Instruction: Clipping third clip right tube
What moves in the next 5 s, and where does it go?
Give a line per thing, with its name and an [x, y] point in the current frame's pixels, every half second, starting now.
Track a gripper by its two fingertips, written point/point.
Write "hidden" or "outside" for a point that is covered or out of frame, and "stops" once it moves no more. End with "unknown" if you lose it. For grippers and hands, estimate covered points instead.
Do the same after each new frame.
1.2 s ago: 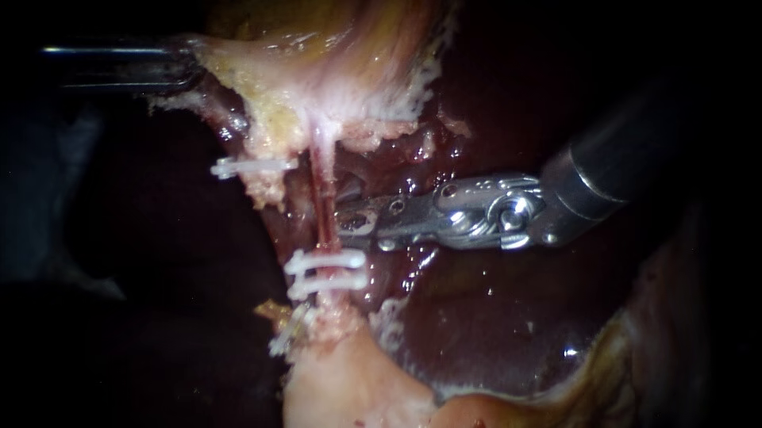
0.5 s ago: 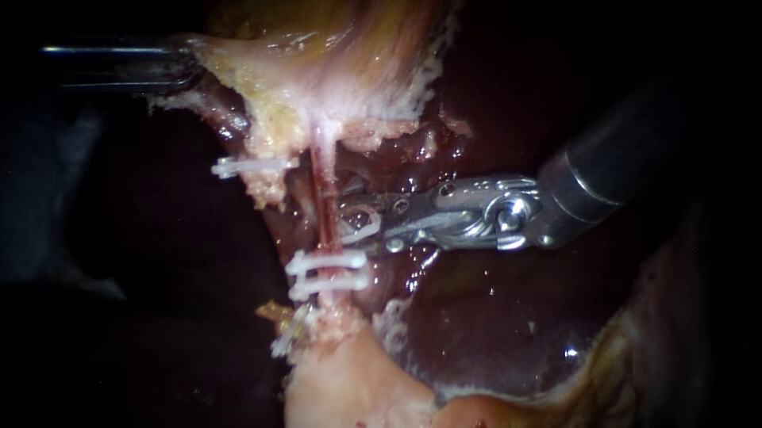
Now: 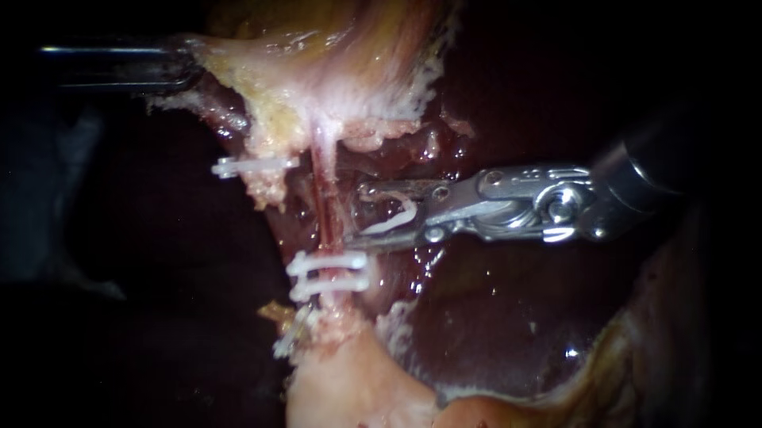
white surgical clip: [388, 212] [420, 219] [412, 231] [389, 207] [361, 196] [334, 190] [320, 190] [317, 195] [315, 193] [314, 190] [314, 186]
right gripper: [356, 190]/[345, 244] [381, 196]/[367, 258] [367, 212]/[363, 271] [344, 186]/[338, 242] [316, 175]/[307, 233] [292, 171]/[279, 226] [281, 175]/[263, 229] [273, 181]/[258, 235] [259, 178]/[252, 230] [256, 180]/[250, 226] [256, 182]/[252, 217]

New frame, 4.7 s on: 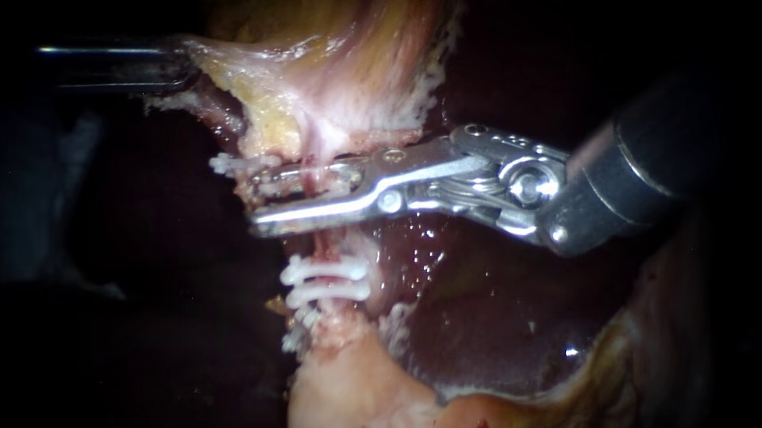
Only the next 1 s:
right gripper: [255, 182]/[250, 224] [256, 183]/[253, 213] [258, 184]/[256, 203]

